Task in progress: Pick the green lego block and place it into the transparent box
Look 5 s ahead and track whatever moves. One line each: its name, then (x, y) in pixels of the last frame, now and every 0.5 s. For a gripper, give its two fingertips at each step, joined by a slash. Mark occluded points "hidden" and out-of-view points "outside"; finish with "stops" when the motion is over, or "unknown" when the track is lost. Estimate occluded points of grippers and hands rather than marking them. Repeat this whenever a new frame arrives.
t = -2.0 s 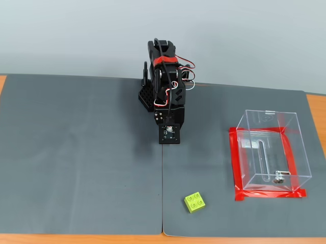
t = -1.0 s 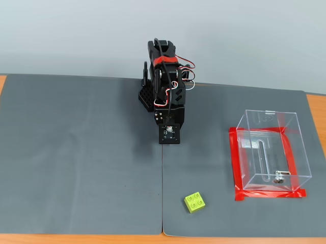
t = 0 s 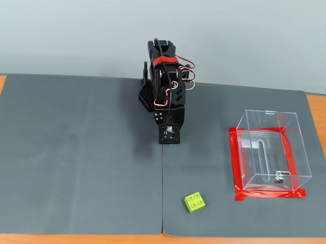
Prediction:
gripper: (170, 146)/(170, 146) (170, 146)/(170, 146) (170, 146)/(170, 146) (171, 145)/(171, 145) (176, 152)/(176, 152) (182, 167)/(182, 167) (198, 182)/(198, 182) (198, 191)/(197, 191) (205, 193)/(187, 200) (206, 195)/(184, 205) (205, 200)/(184, 210)

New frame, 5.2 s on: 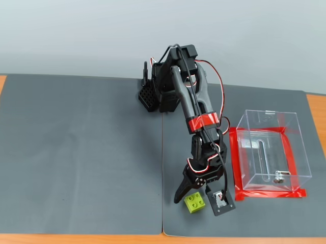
green lego block: (195, 202) (195, 202) (198, 202) (203, 199) (210, 194) (228, 178) (259, 150) (274, 138) (269, 145) (262, 158) (263, 161)
gripper: (206, 199)/(185, 209) (208, 203)/(188, 214) (208, 203)/(189, 213) (207, 204)/(199, 208) (204, 207)/(194, 211) (227, 186)/(217, 190) (273, 146)/(266, 153) (283, 137)/(278, 144) (281, 138)/(277, 145) (281, 136)/(273, 153) (282, 136)/(278, 143)

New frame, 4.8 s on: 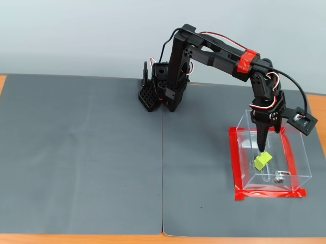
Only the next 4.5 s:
gripper: (281, 136)/(274, 152) (281, 136)/(281, 136) (232, 142)/(232, 142) (189, 140)/(189, 140) (178, 141)/(178, 141) (174, 151)/(174, 151) (175, 153)/(175, 153) (174, 146)/(174, 146) stops

